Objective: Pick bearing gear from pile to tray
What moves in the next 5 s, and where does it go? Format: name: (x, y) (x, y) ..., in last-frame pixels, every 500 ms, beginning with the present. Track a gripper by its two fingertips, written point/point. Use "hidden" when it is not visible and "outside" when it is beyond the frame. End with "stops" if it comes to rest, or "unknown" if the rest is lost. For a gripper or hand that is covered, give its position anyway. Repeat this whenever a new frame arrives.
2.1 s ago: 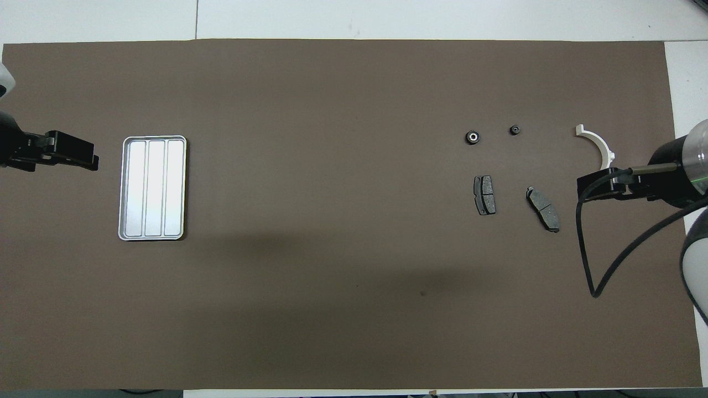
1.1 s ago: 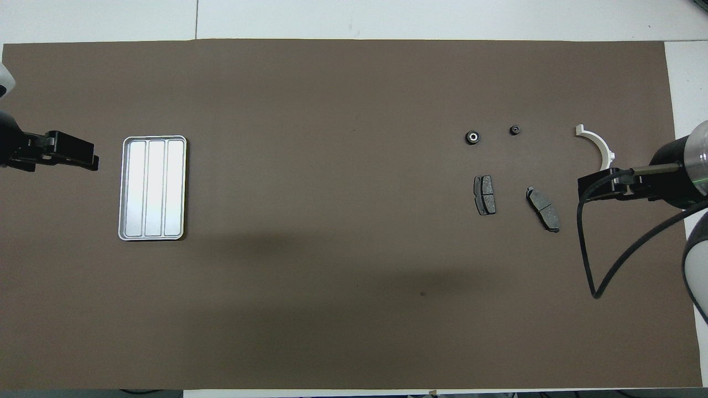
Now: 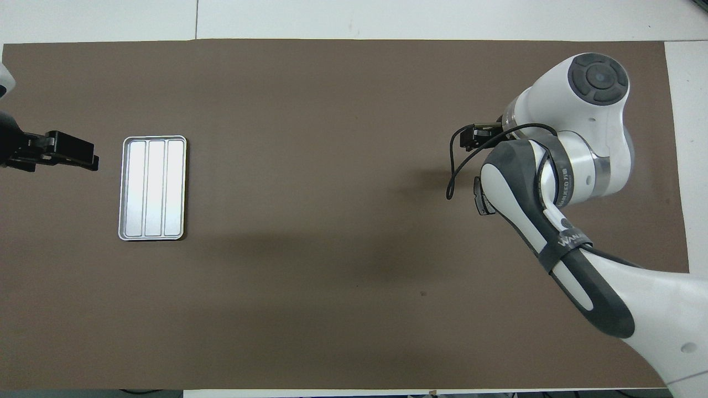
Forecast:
robot's left gripper: (91, 163)/(31, 164) (91, 163)/(31, 164) (91, 163)/(31, 164) (90, 156)/(30, 160) (91, 156)/(30, 160) (95, 157)/(34, 163) (97, 157)/(36, 164) (99, 156)/(39, 164) (108, 159)/(48, 165) (115, 161)/(55, 167) (114, 164)/(55, 170)
robot's right gripper: (511, 148)/(469, 146) (497, 140)/(459, 136) (494, 142)/(457, 137) (494, 140)/(460, 136) (491, 142)/(460, 138) (482, 139)/(468, 138) (484, 143)/(470, 141) (464, 148)/(446, 146) (335, 203)/(321, 194) (316, 211)/(304, 203) (320, 211)/(309, 203)

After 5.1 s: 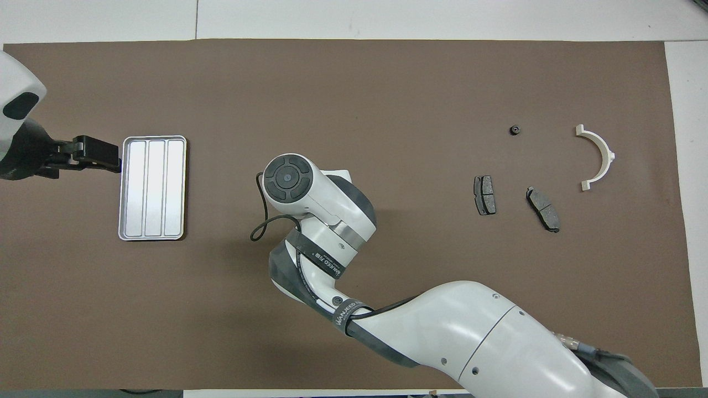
robot's left gripper: (114, 165)/(55, 171) (120, 165)/(62, 170) (216, 176)/(167, 181) (270, 182)/(226, 186) (320, 196)/(280, 201) (327, 193)/(288, 199) (334, 197)/(296, 203) (333, 200)/(295, 206) (327, 203)/(297, 207) (317, 199)/(303, 202) (224, 145)/(208, 147)
robot's right gripper: (321, 212)/(309, 203) (353, 204)/(322, 182) (463, 134)/(421, 120) (532, 126)/(491, 114) (547, 135)/(508, 123) (539, 130)/(502, 120) (533, 129)/(497, 120) (528, 131)/(498, 123) (518, 128)/(506, 124) (525, 131)/(516, 130) (548, 132)/(535, 132)

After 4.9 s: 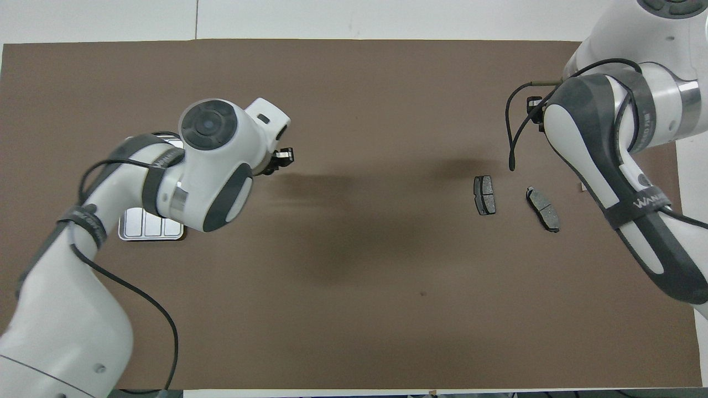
larger black bearing gear: hidden (132, 144) (133, 192) (147, 213) (157, 211) stops
robot's left gripper: (271, 163)/(257, 165) (132, 141)/(115, 140) (139, 191)/(124, 190) (153, 210)/(138, 208) (167, 207)/(151, 206) (155, 177)/(121, 173) (247, 158)/(211, 160) (321, 195)/(287, 198) (341, 188)/(309, 192) (346, 187)/(314, 192) (354, 198)/(323, 203)
robot's right gripper: (554, 127)/(542, 127) (464, 156)/(452, 151) (371, 191)/(363, 184) (348, 204)/(341, 198) (350, 201)/(339, 193) (367, 200)/(338, 175) (458, 147)/(422, 129) (494, 137)/(453, 126) (522, 125)/(479, 121) (574, 121)/(527, 122) (624, 154)/(567, 155)

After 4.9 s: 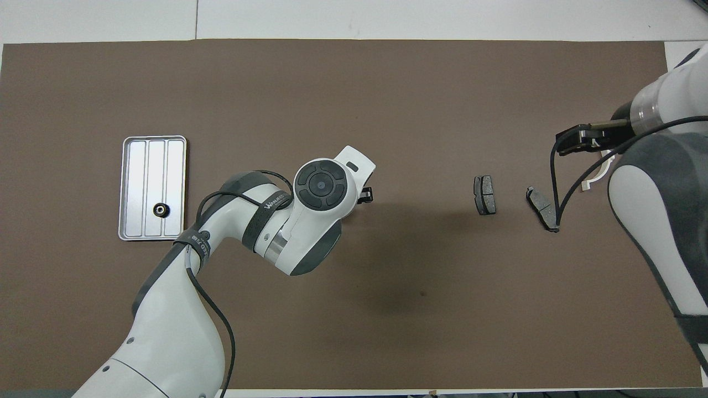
robot's left gripper: (355, 198)/(323, 202) (352, 201)/(321, 206) (349, 202)/(326, 206) (352, 200)/(328, 204) (351, 195)/(327, 198) (351, 195)/(328, 198) (348, 196)/(332, 198) (344, 196)/(335, 197) (318, 180)/(309, 182) (215, 144)/(204, 145) (129, 141)/(118, 141)
robot's right gripper: (619, 149)/(564, 151) (637, 177)/(577, 178) (639, 185)/(579, 186) (640, 185)/(579, 186) (641, 185)/(581, 186) (649, 185)/(588, 185) (648, 185)/(587, 185) (648, 185)/(587, 185) (647, 185)/(587, 185) (648, 185)/(587, 185) (656, 185)/(594, 185)

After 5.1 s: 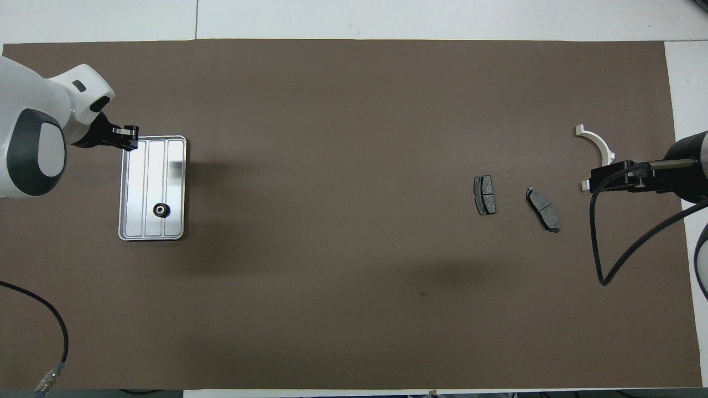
smaller black bearing gear: (129, 145) (153, 159) (158, 168) stops
robot's left gripper: (134, 143)/(123, 143) (155, 157)/(145, 156) (162, 166)/(150, 166) (156, 154)/(115, 154) (88, 136)/(34, 139) (84, 171)/(25, 174) (127, 199)/(70, 196) (126, 204)/(69, 201) (102, 196)/(44, 194) (88, 191)/(33, 190) (92, 194)/(32, 192)

